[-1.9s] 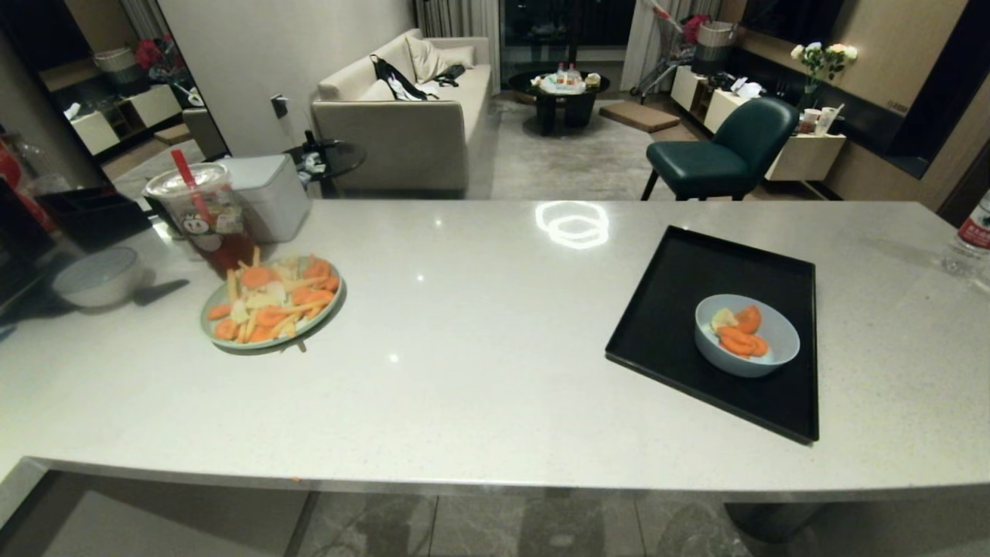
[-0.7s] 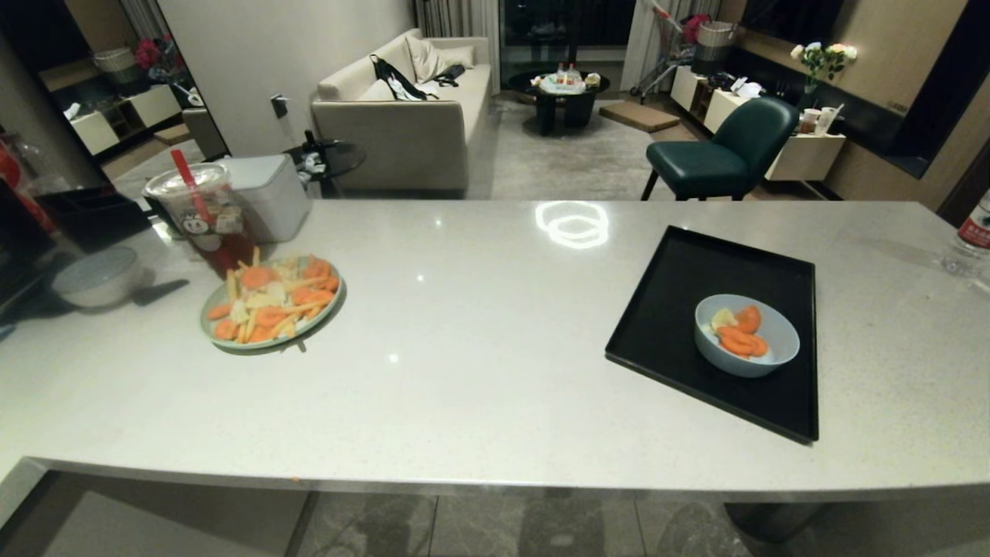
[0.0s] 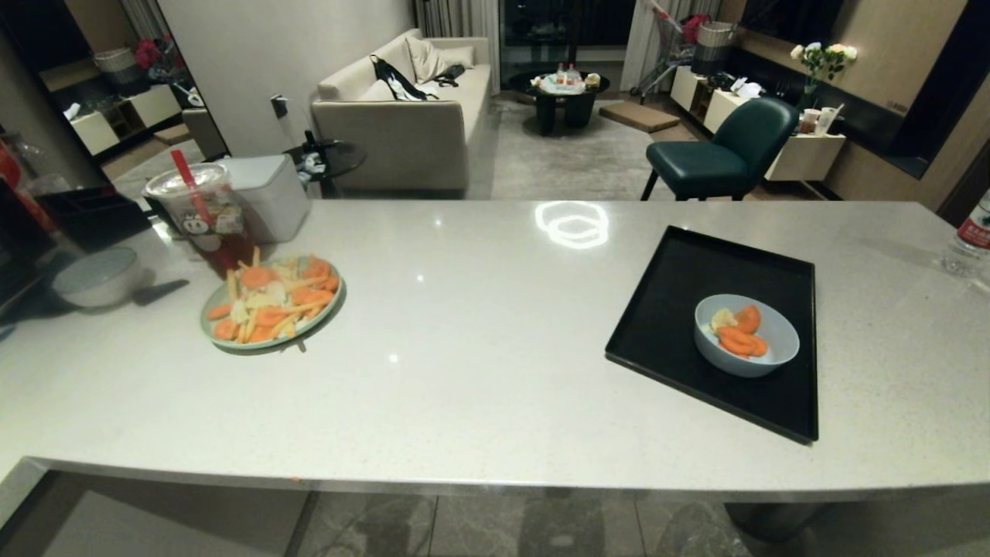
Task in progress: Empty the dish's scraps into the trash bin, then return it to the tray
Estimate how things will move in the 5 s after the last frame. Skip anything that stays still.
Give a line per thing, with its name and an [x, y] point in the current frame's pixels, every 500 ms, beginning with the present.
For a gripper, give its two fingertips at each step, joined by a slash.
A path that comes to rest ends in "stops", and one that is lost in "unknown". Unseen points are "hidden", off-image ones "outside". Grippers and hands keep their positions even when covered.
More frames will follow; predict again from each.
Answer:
light blue bowl: [746, 336] [746, 336] [746, 336] [746, 336] [746, 336] [746, 336] [746, 336] [747, 337] [755, 345] [757, 347] [763, 351]
carrot and vegetable scraps: [739, 331] [739, 331] [739, 331] [739, 331] [739, 331] [739, 331] [739, 331] [740, 333] [741, 342] [744, 355] [750, 358]
robot's right gripper: outside [935, 409]/[975, 381] [819, 322]/[870, 304] [803, 329]/[866, 320] [794, 337]/[863, 337] [781, 342]/[851, 348] [767, 332]/[837, 341] [770, 338]/[821, 343] [794, 341]/[797, 341] [799, 343]/[801, 343] [809, 347]/[811, 347]

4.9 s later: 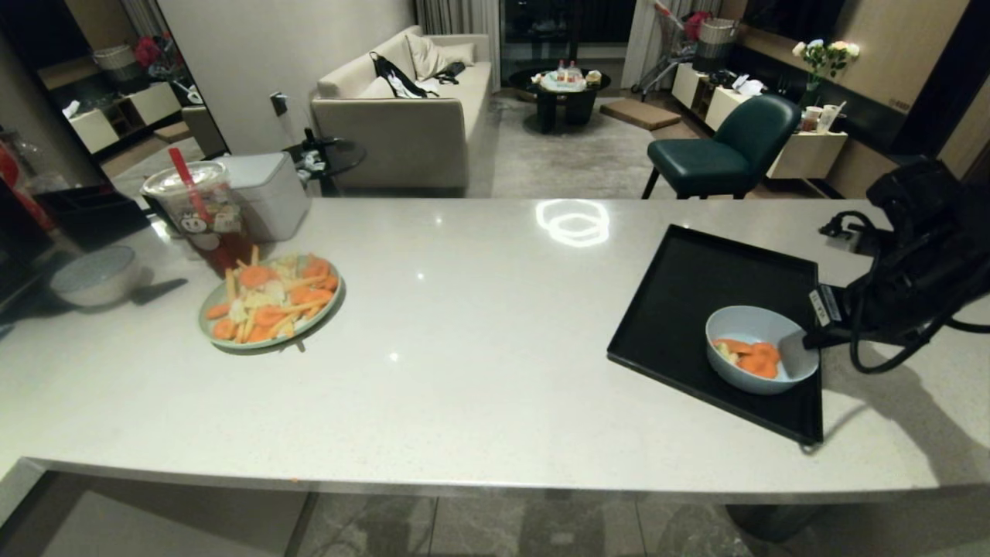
light blue bowl: [761, 350] [776, 357] [790, 364] [825, 394] [874, 487] [910, 553] [922, 555] stops
carrot and vegetable scraps: [749, 357] [762, 365] [775, 373] [805, 406] [846, 500] [879, 553] hidden hidden hidden hidden hidden
robot's right gripper: [806, 345]/[808, 345] [819, 351]/[822, 352] [838, 358]/[840, 359] [878, 388]/[881, 389] [934, 477]/[936, 478] outside outside stops

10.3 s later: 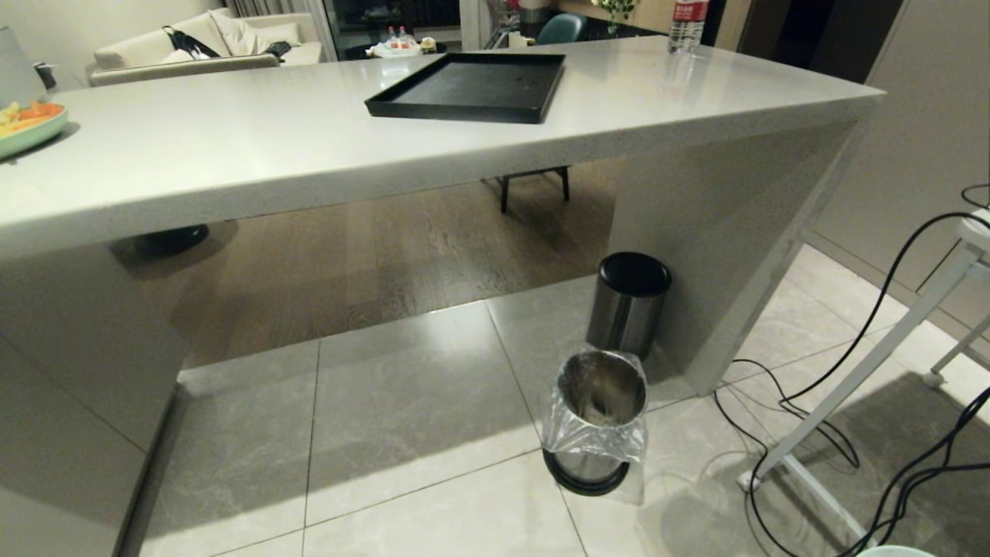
light blue bowl: [923, 555] [923, 555] [923, 555] [923, 555] [923, 555] [925, 555] [927, 555] [923, 555] [913, 547] [907, 519] [900, 493]
carrot and vegetable scraps: hidden hidden hidden hidden hidden hidden hidden hidden [883, 550] [876, 529] [869, 506]
robot's right gripper: outside outside outside outside outside outside outside outside outside [975, 514]/[977, 514] [964, 492]/[967, 492]

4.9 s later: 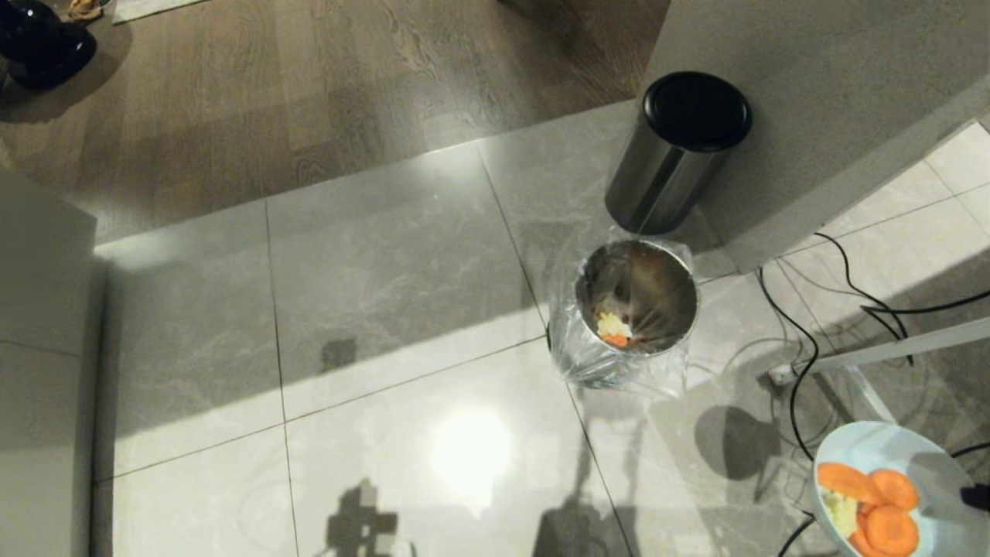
light blue bowl: [900, 497] [899, 484] [883, 413] [857, 320] [791, 249] [752, 217] [736, 204] [736, 203] [736, 202] [733, 199] [731, 193]
carrot and vegetable scraps: [869, 509] [866, 497] [853, 423] [834, 331] [776, 260] [740, 224] [724, 208] [720, 204] [717, 201] stops
robot's right gripper: [966, 493]/[969, 493] [963, 478]/[966, 478] [946, 400]/[949, 400] [928, 311]/[931, 311] [847, 232]/[850, 231] [799, 191]/[802, 190] [785, 180]/[788, 179] [789, 169]/[792, 168] [801, 171]/[804, 170] [784, 166]/[787, 164] [787, 157]/[790, 154]

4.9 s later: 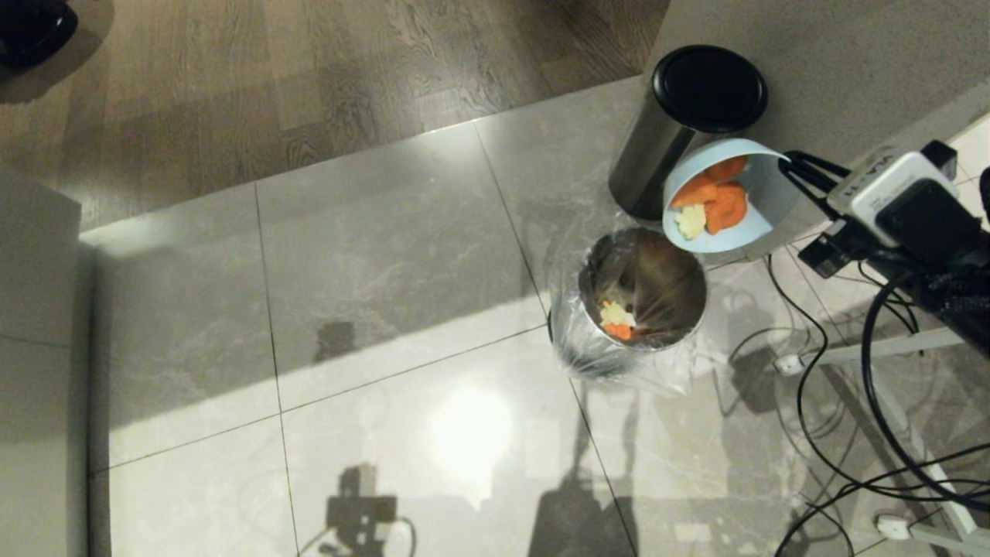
light blue bowl: [729, 195] [737, 186] [732, 167] [732, 164] [739, 162] [749, 160] [756, 130] [757, 130] [771, 112] [785, 91] [794, 67]
carrot and vegetable scraps: [710, 200] [719, 196] [715, 186] [715, 184] [723, 188] [730, 190] [732, 167] [732, 170] [739, 161] [748, 147] [753, 129]
robot's right gripper: [783, 161]/[786, 158] [794, 148]/[796, 145] [792, 128]/[795, 125] [795, 122]/[798, 119] [808, 120]/[811, 116] [818, 117]/[821, 113] [834, 83]/[838, 79] [836, 82]/[839, 77] [861, 59]/[865, 55] [878, 38]/[883, 33] [895, 4]/outside

